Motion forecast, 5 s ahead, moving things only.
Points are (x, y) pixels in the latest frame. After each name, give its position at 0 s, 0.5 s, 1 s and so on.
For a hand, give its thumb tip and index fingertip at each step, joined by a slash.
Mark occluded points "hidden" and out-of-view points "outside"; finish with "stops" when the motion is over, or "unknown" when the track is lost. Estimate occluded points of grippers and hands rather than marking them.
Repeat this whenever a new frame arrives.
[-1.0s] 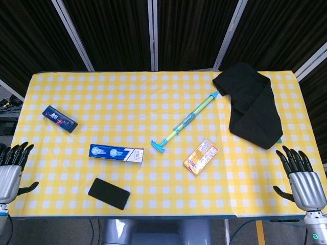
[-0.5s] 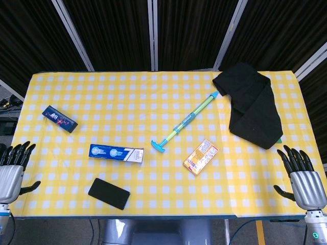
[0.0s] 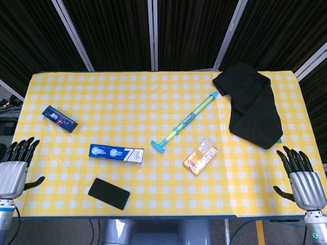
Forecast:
blue and white toothpaste box: (116, 153) (116, 153) (116, 153) (116, 153) (116, 155) (114, 148) (109, 126) (107, 111) (106, 109) (115, 126) (118, 148)
toothpaste tube: hidden hidden hidden hidden hidden hidden (128, 132) (140, 129) (125, 131) hidden (122, 134)
left robot hand: (44, 177)/(39, 140) (68, 164)/(74, 138) (88, 163)/(97, 138) (100, 164)/(110, 141) (103, 162)/(111, 142) (100, 155)/(108, 134) (97, 136)/(104, 112) (93, 123)/(100, 97) (89, 122)/(96, 95) (100, 136)/(108, 112) (112, 160)/(123, 126)
right robot hand: (274, 187)/(277, 151) (274, 185)/(277, 151) (277, 184)/(281, 150) (279, 183)/(285, 150) stops

